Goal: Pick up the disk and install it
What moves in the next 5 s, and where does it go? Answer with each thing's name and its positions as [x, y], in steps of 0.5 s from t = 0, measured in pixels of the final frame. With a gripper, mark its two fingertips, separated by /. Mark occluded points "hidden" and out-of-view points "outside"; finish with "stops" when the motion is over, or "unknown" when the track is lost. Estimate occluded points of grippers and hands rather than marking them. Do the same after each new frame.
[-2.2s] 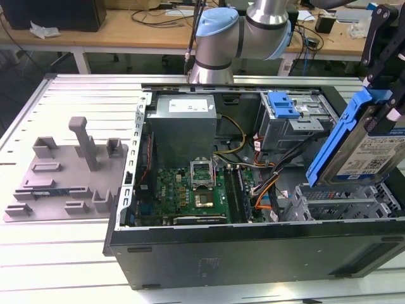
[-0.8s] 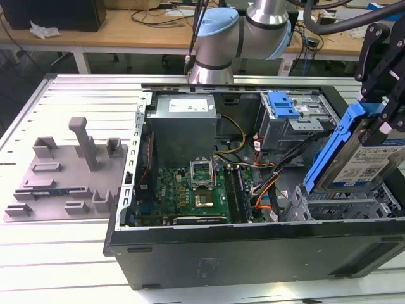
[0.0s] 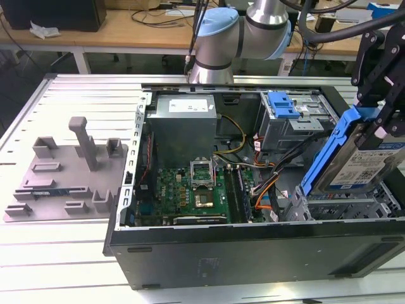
hard drive in blue caddy: [363, 155] [362, 158] [361, 160] [360, 163] [358, 166] [356, 169] [354, 172] [353, 175] [349, 179] [339, 192] [329, 205]
gripper: [352, 129]/[363, 145] [351, 131]/[362, 147] [350, 133]/[361, 150] [348, 137]/[359, 154] [346, 140]/[356, 157] [344, 143]/[354, 160] [342, 147]/[352, 164] [342, 150]/[351, 166] [341, 152]/[351, 169] [339, 156]/[349, 172] [337, 152]/[351, 177]

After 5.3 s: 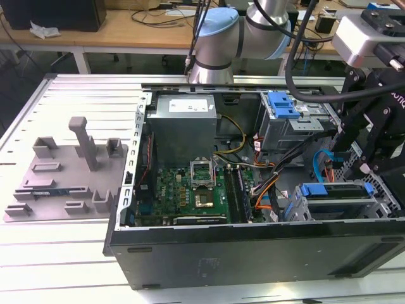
gripper: [337, 152]/[351, 177] [337, 152]/[351, 177] [337, 152]/[351, 177] [337, 152]/[351, 177] [332, 143]/[345, 166] [326, 134]/[339, 154] [327, 132]/[341, 150] [338, 133]/[354, 151] [346, 139]/[363, 156] [355, 145]/[373, 161] [356, 148]/[373, 163]

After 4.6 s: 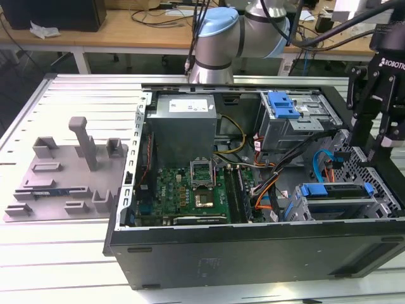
gripper: [356, 147]/[376, 162] [356, 148]/[373, 163] [356, 148]/[370, 163] [361, 147]/[374, 161] [353, 138]/[365, 149] [345, 130]/[356, 139] [343, 135]/[353, 144] [342, 141]/[352, 150] [343, 147]/[350, 154] stops

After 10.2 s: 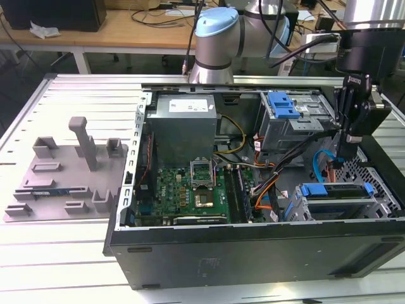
gripper: [345, 154]/[347, 156] [348, 157]/[349, 158] [346, 156]/[347, 158] [346, 157]/[347, 159] [348, 159]/[349, 162] [350, 160]/[352, 162] stops

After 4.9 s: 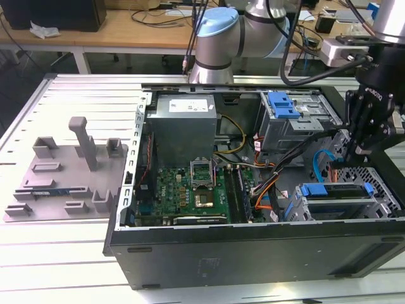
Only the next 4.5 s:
gripper: [352, 161]/[353, 163] [351, 158]/[353, 161] [354, 163]/[356, 166] [355, 165]/[357, 168] [356, 166]/[358, 170] [356, 169]/[358, 172] [356, 169]/[358, 172] [357, 171]/[360, 175] [355, 174]/[357, 177] [354, 174]/[356, 177]

